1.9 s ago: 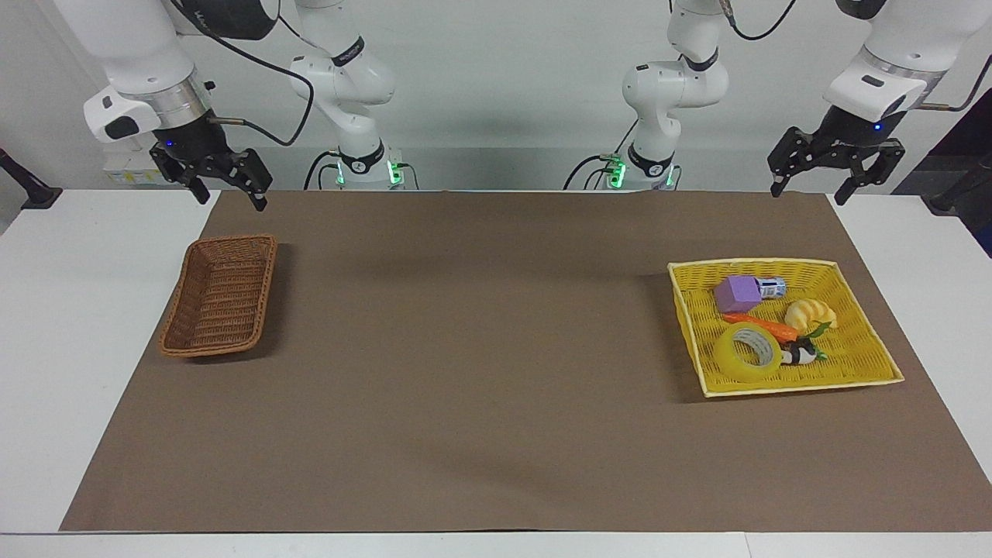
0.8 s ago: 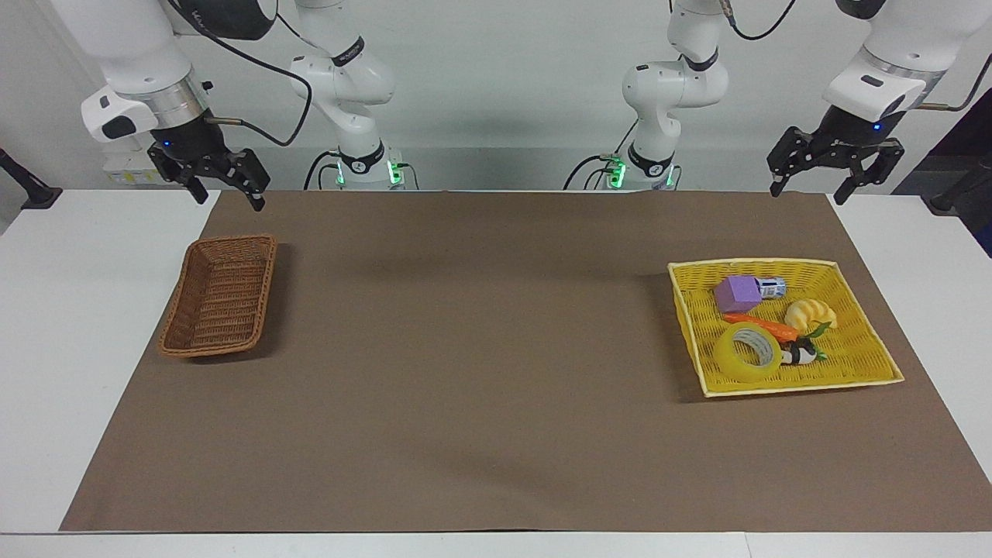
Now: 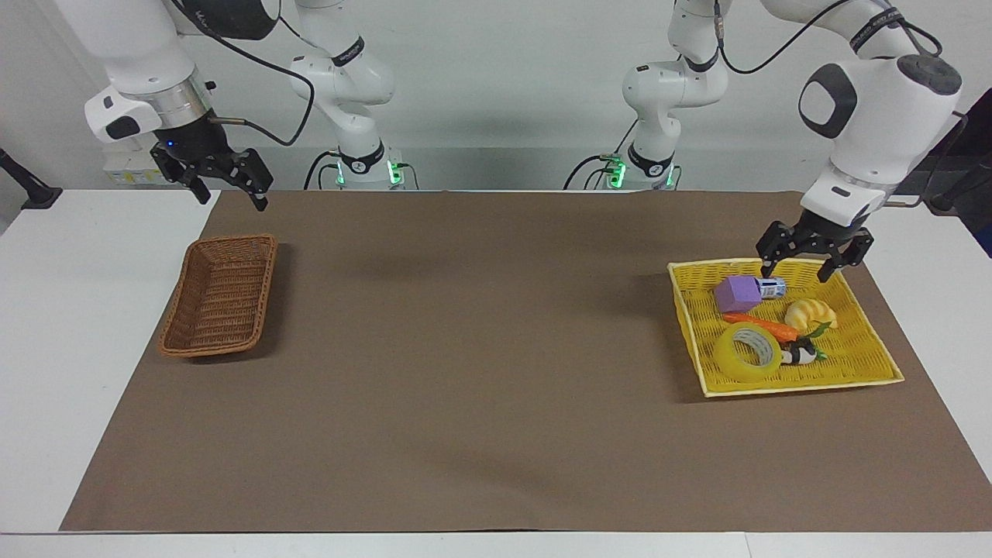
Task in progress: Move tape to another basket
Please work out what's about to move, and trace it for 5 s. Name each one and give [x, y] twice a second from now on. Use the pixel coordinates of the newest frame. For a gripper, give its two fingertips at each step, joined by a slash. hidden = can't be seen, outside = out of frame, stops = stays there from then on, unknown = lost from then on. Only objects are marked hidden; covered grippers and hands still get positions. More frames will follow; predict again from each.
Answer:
yellow tape roll: [747, 352] [747, 352] [747, 352] [744, 353] [683, 311] [600, 296] [563, 288] [533, 279] [520, 274] [517, 274] [505, 277]
robot's left gripper: [768, 272]/[822, 276] [748, 329]/[795, 331] [754, 353]/[795, 354] [766, 356]/[777, 356] [709, 313]/[720, 315] [620, 300]/[630, 301] [574, 291]/[584, 292] [554, 283]/[564, 284] [538, 276]/[548, 278] [538, 275]/[561, 278] [569, 278]/[615, 282]
robot's right gripper: [207, 199]/[260, 206] [207, 199]/[260, 206] [207, 199]/[260, 206] [207, 198]/[260, 205] [242, 198]/[296, 201] [312, 208]/[360, 199] [413, 236]/[450, 220] [478, 272]/[511, 261] [497, 281]/[520, 275] [509, 280]/[511, 280] [497, 285]/[497, 285]

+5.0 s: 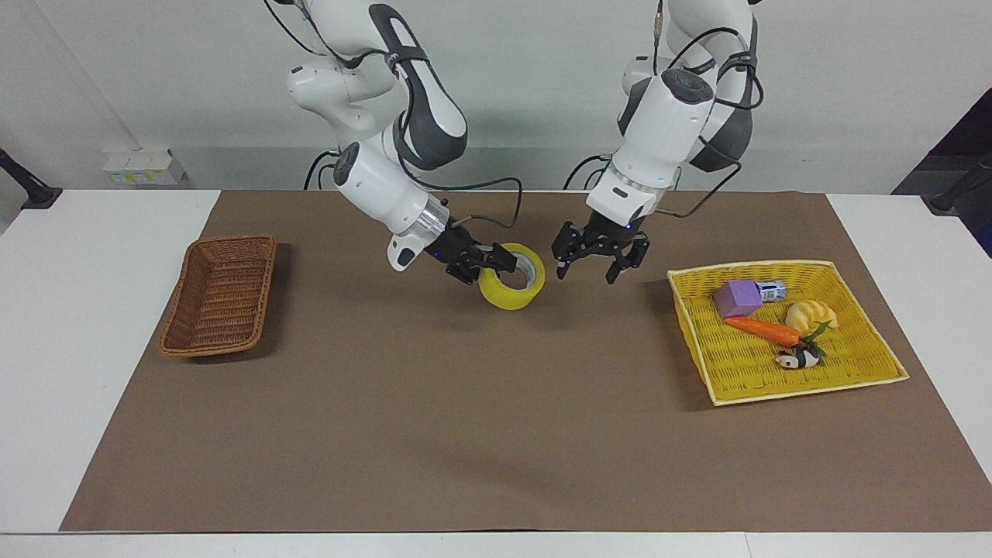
yellow tape roll: [511, 276] [444, 285] [393, 287] [312, 265] [262, 256] [239, 258] [221, 266] [214, 272] [223, 272] stops
robot's left gripper: [564, 277]/[609, 282] [661, 282]/[713, 288] [758, 237]/[819, 243] [769, 209]/[831, 215] stops
robot's right gripper: [500, 283]/[500, 283] [433, 291]/[433, 291] [374, 295]/[374, 295] [297, 271]/[297, 271] [228, 256]/[228, 256] [204, 263]/[204, 263] [190, 273]/[195, 274] [179, 274]/[213, 275] [172, 275]/[222, 277] [182, 284]/[235, 285] [217, 260]/[271, 267]

